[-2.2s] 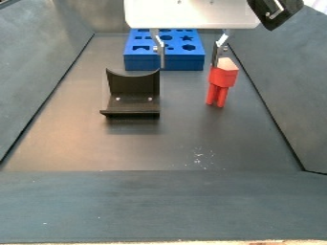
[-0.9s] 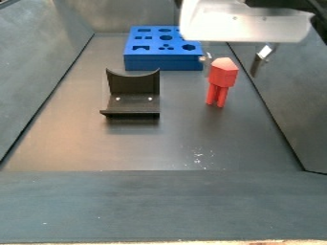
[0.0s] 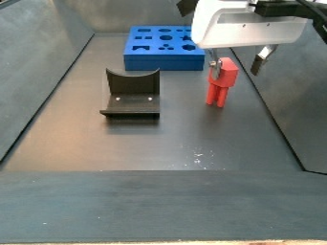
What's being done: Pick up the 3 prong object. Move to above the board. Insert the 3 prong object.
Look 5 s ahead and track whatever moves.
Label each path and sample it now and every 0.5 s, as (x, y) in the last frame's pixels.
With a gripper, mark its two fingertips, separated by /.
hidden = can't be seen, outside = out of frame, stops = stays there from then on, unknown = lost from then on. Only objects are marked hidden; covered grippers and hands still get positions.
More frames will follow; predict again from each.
red three-prong peg: (222, 81) (221, 80) (221, 80) (221, 80) (221, 80) (222, 80) (223, 79) (224, 75) (225, 58) (228, 39) (232, 18)
gripper: (217, 78)/(251, 74) (218, 78)/(249, 73) (215, 77)/(246, 72) (205, 72)/(237, 69) (209, 73)/(230, 73) (212, 72)/(228, 73) (214, 73)/(230, 73) (213, 67)/(229, 68) (214, 49)/(231, 50) (217, 28)/(235, 30) (220, 4)/(239, 6)

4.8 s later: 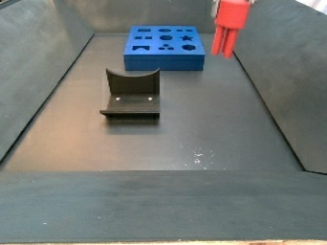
red three-prong peg: (230, 26) (234, 6) hidden hidden hidden hidden hidden hidden hidden (174, 4) (172, 14)
gripper: (219, 14)/(237, 15) outside outside outside outside outside outside outside outside outside (161, 9)/(172, 8)

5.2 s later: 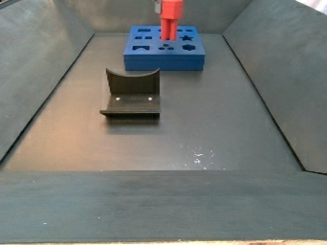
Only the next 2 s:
red three-prong peg: (171, 17) (170, 23) (170, 27) (168, 29) (167, 35)
gripper: (161, 12)/(173, 11) (160, 18)/(171, 16) (160, 22)/(171, 20) (158, 24)/(169, 21) (152, 38)/(172, 33)

